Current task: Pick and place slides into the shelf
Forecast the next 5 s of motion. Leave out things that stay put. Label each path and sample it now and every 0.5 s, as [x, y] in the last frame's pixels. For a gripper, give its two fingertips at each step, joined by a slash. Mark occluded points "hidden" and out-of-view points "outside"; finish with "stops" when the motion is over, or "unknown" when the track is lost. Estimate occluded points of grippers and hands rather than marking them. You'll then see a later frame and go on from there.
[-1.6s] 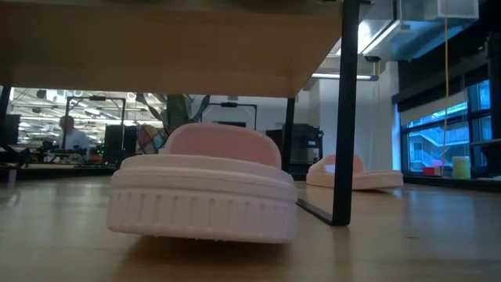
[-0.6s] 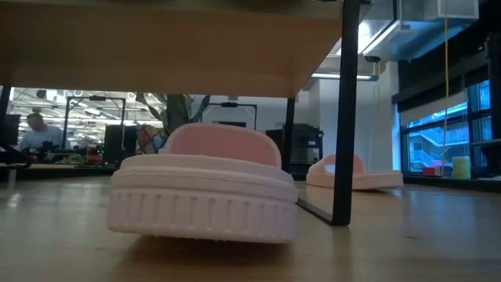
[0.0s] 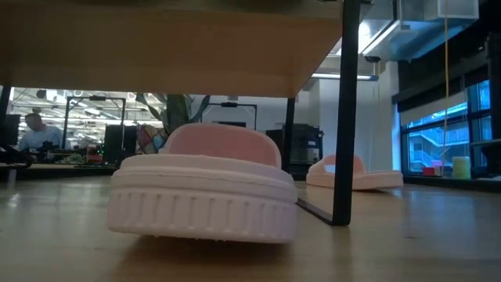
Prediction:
pink slide sandal: [203, 186] [203, 186] [203, 186] [203, 186] [203, 186] [231, 184] [259, 182] [265, 182] stops
left gripper: outside outside outside outside [11, 219]/[0, 230] [52, 226]/[12, 238] [92, 233]/[25, 246] outside outside outside outside

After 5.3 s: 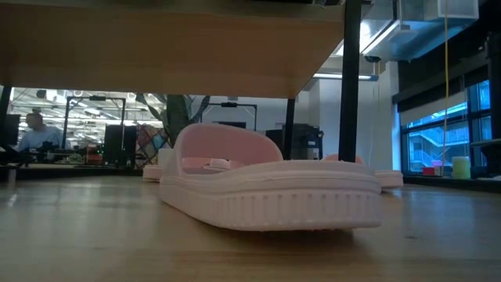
right gripper: outside outside outside outside outside [305, 88]/[310, 89] [314, 127]/[319, 130] [323, 154]/[328, 156] [319, 151]/[324, 153] [319, 153]/[323, 154] [320, 156]/[325, 157]

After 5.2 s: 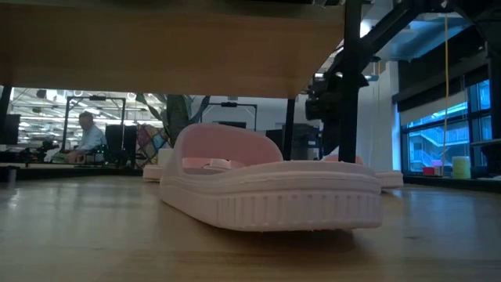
pink slide sandal: [353, 174] [355, 174] [356, 174] [358, 174] [363, 174] [339, 153] [282, 107] [218, 75] [181, 91] [155, 114] [134, 142]
right gripper: [320, 157]/[326, 157] [325, 159]/[332, 160] [331, 161]/[338, 162] [336, 164]/[344, 164] [342, 163]/[349, 164] [327, 134]/[334, 134] [281, 80]/[288, 81] [222, 48]/[230, 49] [188, 62]/[196, 63] [164, 79]/[172, 79] [149, 97]/[156, 92]

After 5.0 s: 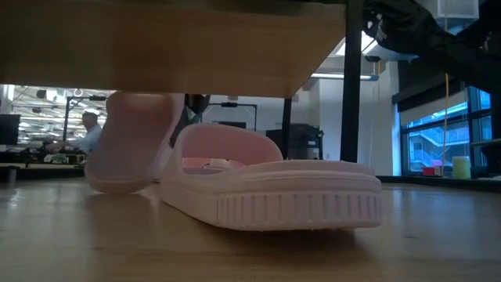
pink slide sandal: [134, 142] [132, 142] [131, 142] [130, 142] [130, 142] [130, 142] [130, 142] [128, 142] [123, 145] [117, 151] [111, 159]
right gripper: [149, 97]/[156, 92] [147, 97]/[154, 92] [146, 97]/[153, 92] [145, 97]/[152, 92] [145, 97]/[152, 92] [145, 97]/[152, 92] [145, 97]/[152, 92] [144, 98]/[150, 93] [145, 105]/[148, 96] [149, 117]/[148, 105] [153, 132]/[150, 118]

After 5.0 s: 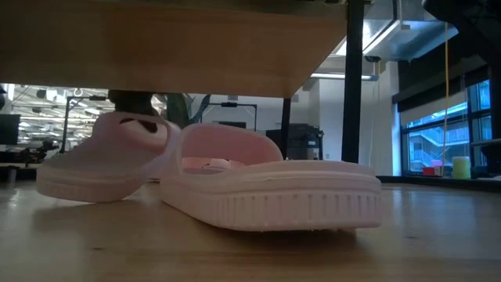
pink slide sandal: [111, 159] [98, 160] [82, 161] [82, 161] [78, 166] [74, 171] stops
right gripper: [153, 132]/[150, 118] [152, 134]/[149, 118] [148, 133]/[146, 116] [149, 133]/[147, 117] [137, 146]/[148, 128] [125, 159]/[149, 139] [114, 118]/[150, 127] outside outside outside outside

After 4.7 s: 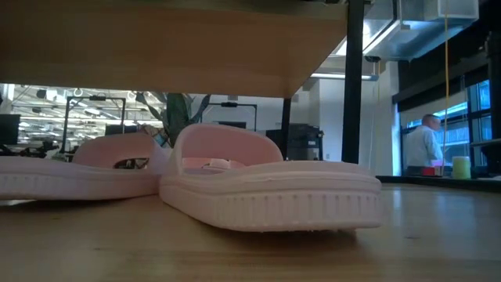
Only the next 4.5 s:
pink slide sandal: [265, 182] [265, 182] [265, 182] [239, 176] [209, 170] [202, 171] stops
pink slide sandal: [74, 171] [74, 171] [74, 171] [80, 170] [84, 170] stops
wooden shelf with black metal legs: [175, 72] [175, 72] [175, 72] [170, 74] [159, 80] [154, 82] stops
right gripper: outside outside [291, 222]/[382, 256] [232, 209]/[321, 235] [168, 190]/[251, 209] [125, 124]/[231, 172] outside outside outside outside

